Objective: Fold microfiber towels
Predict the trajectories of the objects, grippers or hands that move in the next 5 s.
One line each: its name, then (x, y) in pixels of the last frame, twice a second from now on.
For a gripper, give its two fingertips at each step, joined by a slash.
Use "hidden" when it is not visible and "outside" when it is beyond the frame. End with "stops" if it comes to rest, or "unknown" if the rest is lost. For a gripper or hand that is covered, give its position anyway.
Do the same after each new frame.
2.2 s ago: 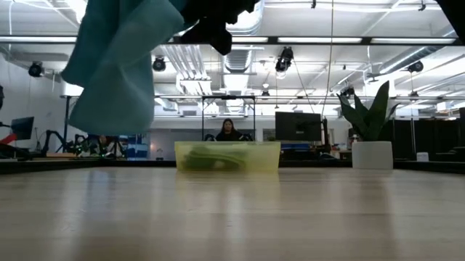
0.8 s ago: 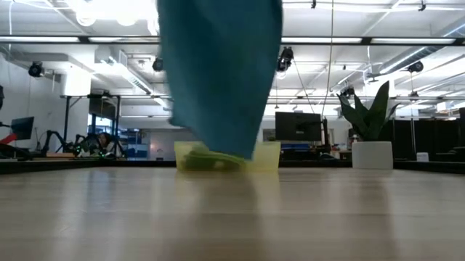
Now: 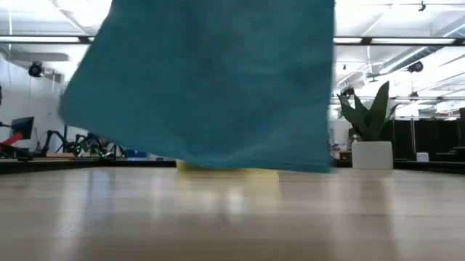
teal microfiber towel: (211, 76) (243, 116) (243, 145) (246, 150) (246, 149) (251, 152) (254, 157) stops
robot's left gripper: outside (164, 12)/(164, 12) (175, 88)/(175, 88) (176, 101)/(176, 101) (171, 91)/(171, 91) (165, 102)/(165, 102) (169, 116)/(169, 116) (162, 126)/(162, 126) (168, 120)/(168, 120) (161, 118)/(161, 118) (160, 118)/(160, 118)
robot's right gripper: outside (305, 23)/(305, 23) (307, 89)/(307, 89) (306, 98)/(306, 98) (330, 110)/(330, 110) (341, 121)/(341, 121) (351, 136)/(351, 136) (344, 141)/(344, 141) (348, 143)/(348, 143) (353, 143)/(353, 143) (354, 143)/(354, 143)

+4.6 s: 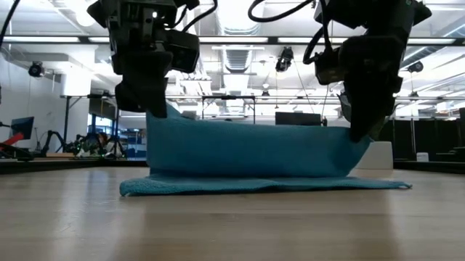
teal microfiber towel: (253, 159) (253, 159) (253, 158) (253, 158) (253, 158) (251, 159) (254, 173) (247, 178) stops
robot's left gripper: (160, 118)/(160, 118) (160, 118)/(160, 118) (159, 117)/(159, 117) (160, 109)/(160, 109) (156, 114)/(156, 114) (155, 115)/(155, 115) (151, 112)/(151, 109) (150, 118)/(152, 104) (177, 129)/(181, 123) (186, 164)/(190, 154) (178, 148)/(181, 132)
robot's right gripper: (354, 143)/(354, 143) (354, 143)/(354, 143) (355, 143)/(355, 143) (359, 141)/(359, 141) (360, 143)/(360, 143) (358, 141)/(359, 144) (356, 139)/(358, 146) (371, 135)/(370, 146) (333, 136)/(338, 141) (329, 165)/(332, 170) (337, 178)/(340, 181)

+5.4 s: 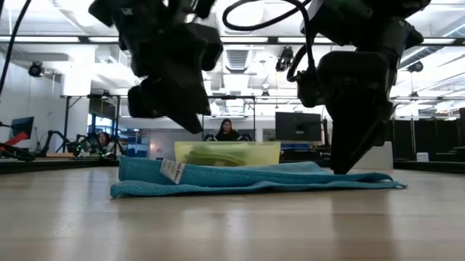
robot's left gripper: (194, 130)/(201, 116) (175, 173)/(182, 167) (172, 175)/(177, 167) (167, 151)/(166, 141) (177, 155)/(173, 150) (170, 159)/(165, 152) (152, 174)/(145, 170) (155, 182)/(149, 178) (153, 178)/(153, 178) (173, 148)/(173, 148) (153, 160)/(152, 159)
robot's right gripper: (335, 174)/(338, 178) (342, 173)/(345, 178) (349, 174)/(351, 179) (352, 171)/(353, 176) (351, 170)/(352, 174) (349, 170)/(350, 174) (347, 170)/(348, 174) (347, 170)/(348, 174) (347, 169)/(348, 174) (346, 166)/(347, 170) (355, 184)/(356, 187)

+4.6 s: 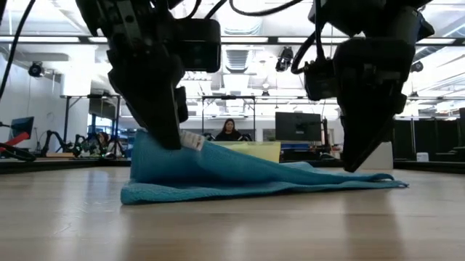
teal microfiber towel: (241, 173) (241, 181) (242, 182) (243, 183) (244, 183) (245, 182) (243, 180) (239, 175) (234, 171) (215, 165) (192, 159)
robot's left gripper: (173, 147)/(173, 147) (149, 163)/(148, 161) (124, 161)/(116, 149) (163, 86)/(161, 75) (182, 81)/(183, 73) (176, 76)/(176, 68) (176, 76)/(176, 69) (177, 76)/(177, 69) (175, 79)/(176, 72) (155, 80)/(157, 76) (150, 64)/(151, 60)
robot's right gripper: (348, 169)/(349, 173) (355, 186)/(356, 189) (357, 182)/(358, 184) (327, 106)/(333, 114) (330, 150)/(344, 162) (323, 178)/(338, 190) (322, 180)/(330, 188) (328, 168)/(328, 168) (276, 138)/(276, 138) (224, 96)/(224, 96) (209, 129)/(209, 129)

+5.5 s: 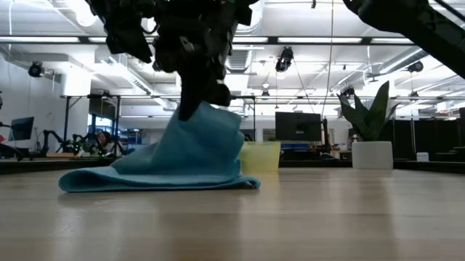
teal microfiber towel: (177, 159) (173, 165) (173, 168) (177, 168) (180, 167) (179, 169) (175, 172) (172, 174) stops
robot's left gripper: (149, 63)/(150, 58) (147, 63)/(149, 58) (135, 67)/(136, 62) (136, 67)/(137, 62) (134, 80)/(134, 76) (139, 88)/(140, 83) (138, 94)/(139, 88) (136, 104)/(136, 100) (126, 75)/(128, 68) (117, 51)/(118, 42) (120, 58)/(122, 50)
robot's right gripper: (185, 120)/(185, 120) (175, 137)/(175, 137) (182, 156)/(182, 156) (189, 156)/(189, 156) (177, 146)/(186, 155) (179, 116)/(194, 138) (185, 125)/(199, 144) (200, 88)/(211, 100) (187, 101)/(203, 112) (202, 152)/(218, 162) (183, 147)/(194, 155)

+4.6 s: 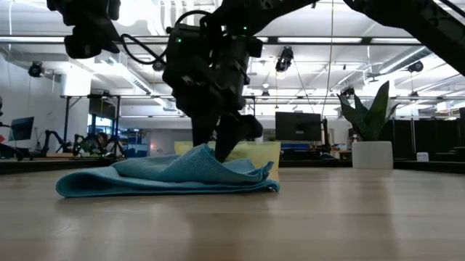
teal microfiber towel: (171, 175) (168, 167) (151, 147) (138, 159) (137, 173) stops
robot's left gripper: (117, 52)/(119, 44) (120, 58)/(122, 51) (120, 57)/(122, 49) (118, 54)/(120, 46) (118, 55)/(120, 46) (115, 52)/(117, 42) (86, 41)/(82, 27) (79, 30)/(70, 21) (95, 42)/(84, 34) (91, 27)/(80, 18) (120, 38)/(105, 29)
robot's right gripper: (200, 154)/(217, 164) (183, 142)/(191, 149) (124, 64)/(125, 68) (126, 75)/(128, 79) (107, 55)/(123, 95) (239, 100)/(261, 131) (249, 29)/(279, 55) (260, 111)/(299, 143) (222, 155)/(256, 186) (232, 177)/(270, 208) (228, 174)/(259, 202)

